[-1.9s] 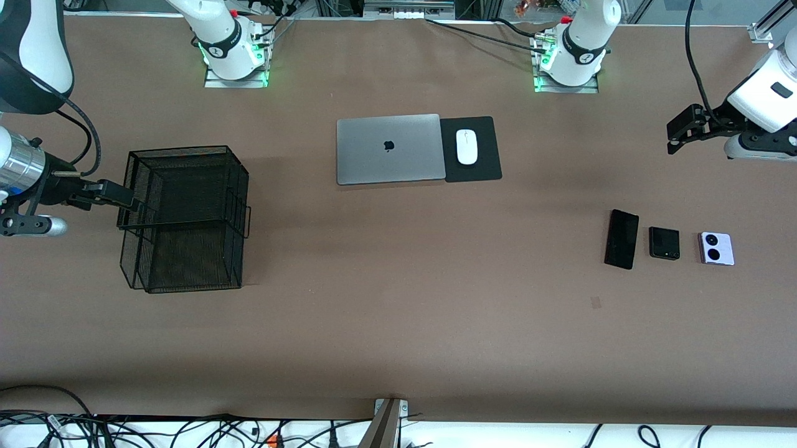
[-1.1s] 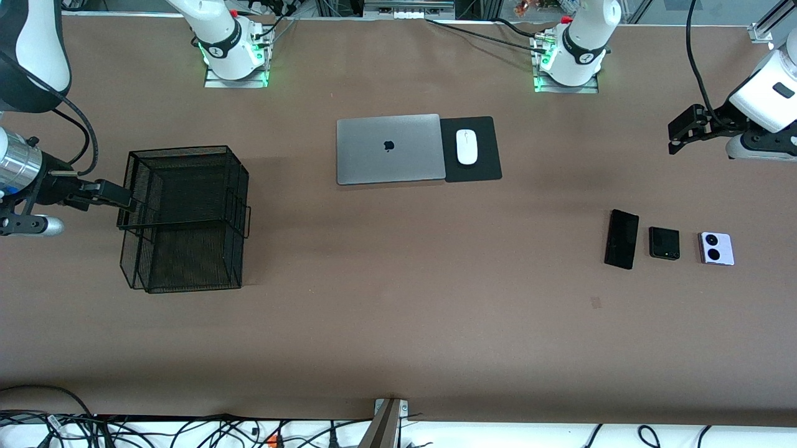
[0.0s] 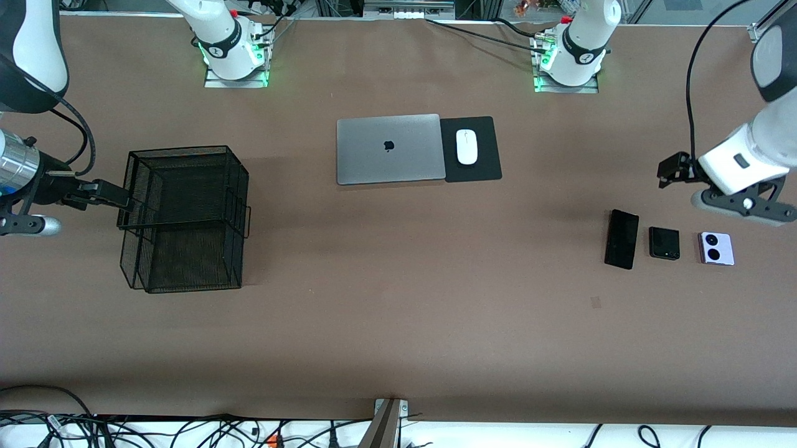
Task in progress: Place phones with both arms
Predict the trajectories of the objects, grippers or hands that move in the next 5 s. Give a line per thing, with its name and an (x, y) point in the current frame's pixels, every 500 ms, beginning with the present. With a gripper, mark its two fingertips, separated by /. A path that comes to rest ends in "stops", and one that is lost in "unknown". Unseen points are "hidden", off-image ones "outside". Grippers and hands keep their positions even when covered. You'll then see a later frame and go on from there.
robot's left gripper: (663, 182)/(712, 193) (646, 218)/(689, 231) (646, 240)/(685, 255) (623, 253)/(657, 266) (617, 247)/(650, 254) (604, 241)/(637, 250) stops

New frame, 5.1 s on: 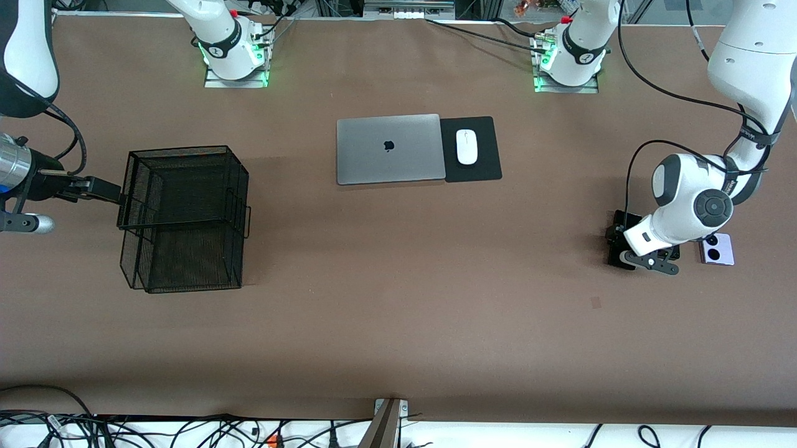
long black smartphone: (624, 240) (633, 247) (598, 254) (535, 258) (475, 252) (414, 247) (391, 247) (391, 251) stops
robot's left gripper: (610, 241)/(636, 249) (623, 247)/(651, 255) (586, 260)/(616, 264) (518, 267)/(546, 266) (447, 265)/(474, 259) (390, 253)/(417, 250) (369, 250)/(396, 250) (376, 258)/(403, 257) (376, 260)/(408, 253) (409, 259)/(444, 253) (480, 255)/(519, 257)
robot's right gripper: (79, 198)/(122, 201) (79, 198)/(122, 201) (79, 198)/(122, 201) (79, 198)/(122, 201) (80, 198)/(122, 201) (80, 198)/(122, 201) (79, 199)/(122, 202) (78, 199)/(121, 202) (78, 199)/(121, 202) (77, 199)/(120, 202) (98, 190)/(140, 191)

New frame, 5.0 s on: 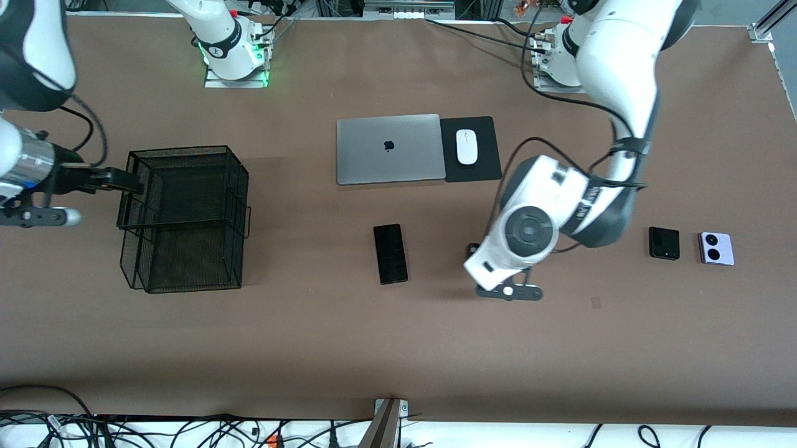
long black smartphone: (391, 254) (391, 254) (391, 254) (391, 254) (391, 254) (391, 254) (391, 254) (391, 254) (391, 255) (376, 264) (316, 268)
robot's left gripper: (480, 255)/(519, 257) (575, 250)/(616, 261) (615, 257)/(656, 270) (664, 252)/(704, 263) (668, 242)/(705, 250) (653, 236)/(686, 240) (649, 238)/(681, 243) (648, 241)/(680, 246) stops
robot's right gripper: (98, 190)/(140, 191) (221, 215)/(263, 214) (334, 239)/(372, 237) (364, 246)/(398, 241) (373, 247)/(405, 242) (378, 246)/(409, 240) (376, 247)/(407, 240) (376, 247)/(407, 240) (377, 248)/(403, 243) (366, 258)/(393, 254) (305, 261)/(337, 262)

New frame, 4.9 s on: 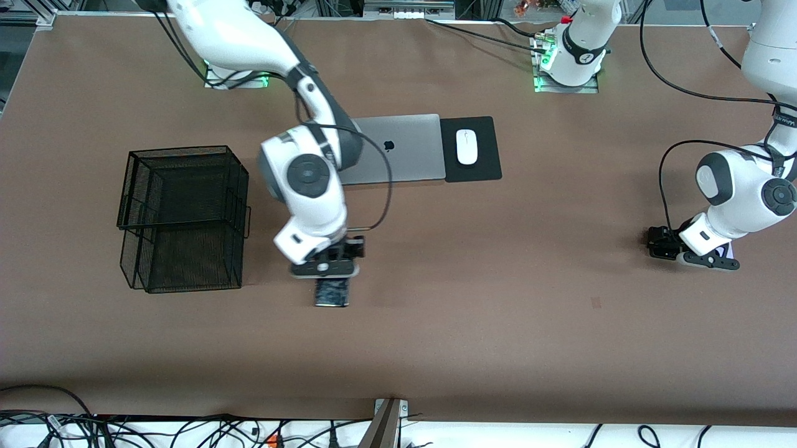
long black smartphone: (333, 273) (225, 243) (158, 210) (144, 176) (144, 180) (150, 186) (155, 188) stops
small square black folded phone: (664, 244) (664, 244) (664, 244) (668, 247) (663, 263) (620, 269) (550, 259) hidden hidden hidden (395, 253)
robot's left gripper: (650, 245)/(682, 250) (648, 246)/(680, 251) (651, 248)/(677, 252) (654, 251)/(681, 255) (654, 267)/(683, 271) (610, 277)/(641, 278) (534, 264)/(563, 263) (453, 252)/(480, 248) (419, 249)/(445, 245) (387, 249)/(414, 247) (383, 257)/(410, 256)
robot's right gripper: (318, 261)/(350, 261) (210, 237)/(247, 238) (132, 202)/(168, 201) (129, 163)/(161, 163) (129, 166)/(160, 167) (137, 177)/(168, 178) (141, 179)/(171, 181) (138, 180)/(173, 182) (133, 188)/(170, 190) (126, 197)/(165, 198) (128, 200)/(168, 201)

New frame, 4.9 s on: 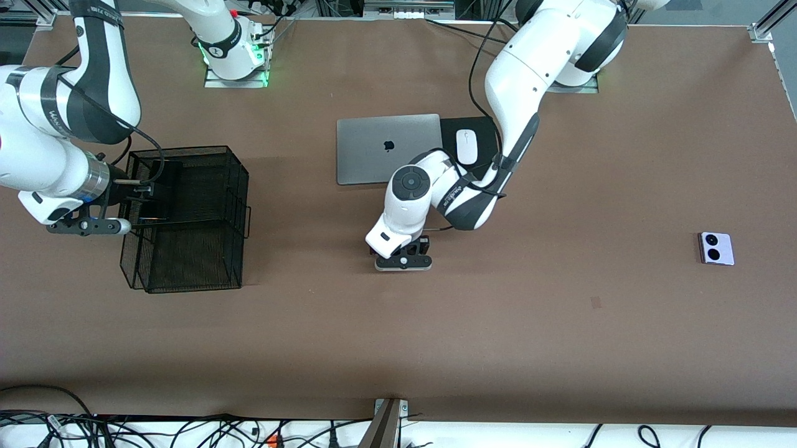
robot's left gripper: (382, 255)/(409, 255) (382, 258)/(411, 257) (381, 260)/(414, 258) (412, 258)/(446, 260) (483, 249)/(518, 258) (561, 239)/(598, 253) (636, 239)/(676, 257) (717, 241)/(762, 255) (731, 243)/(773, 250) (735, 243)/(775, 247) (718, 251)/(754, 253)
robot's right gripper: (128, 200)/(168, 201) (128, 200)/(168, 201) (129, 200)/(169, 201) (131, 196)/(170, 197) (164, 198)/(203, 198) (292, 217)/(331, 213) (368, 245)/(402, 238) (380, 253)/(412, 245) stops

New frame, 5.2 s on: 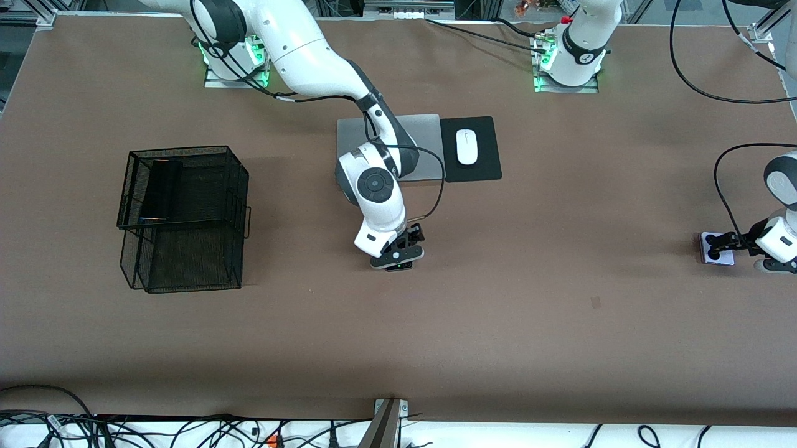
small square black folded phone: (397, 255) (397, 255) (377, 256) (256, 233) (182, 216) (183, 205) (188, 201) stops
lilac folded phone: (716, 249) (716, 249) (716, 249) (716, 249) (716, 249) (716, 249) (717, 249) (715, 252) (705, 258) (667, 261) (609, 260)
robot's left gripper: (714, 250)/(749, 252) (712, 250)/(746, 251) (708, 252)/(741, 253) (704, 253)/(737, 254) (700, 255)/(733, 256) (700, 256)/(731, 256) (702, 257)/(730, 257) (699, 261)/(728, 260) (692, 267)/(722, 264) (652, 274)/(684, 268) (591, 270)/(623, 264)
robot's right gripper: (381, 254)/(412, 246) (383, 254)/(409, 247) (360, 256)/(387, 250) (237, 237)/(273, 233) (167, 203)/(200, 204) (171, 189)/(202, 190) (176, 184)/(207, 186) (183, 183)/(213, 184) (183, 183)/(213, 185) (179, 184)/(214, 186) (168, 200)/(206, 202)

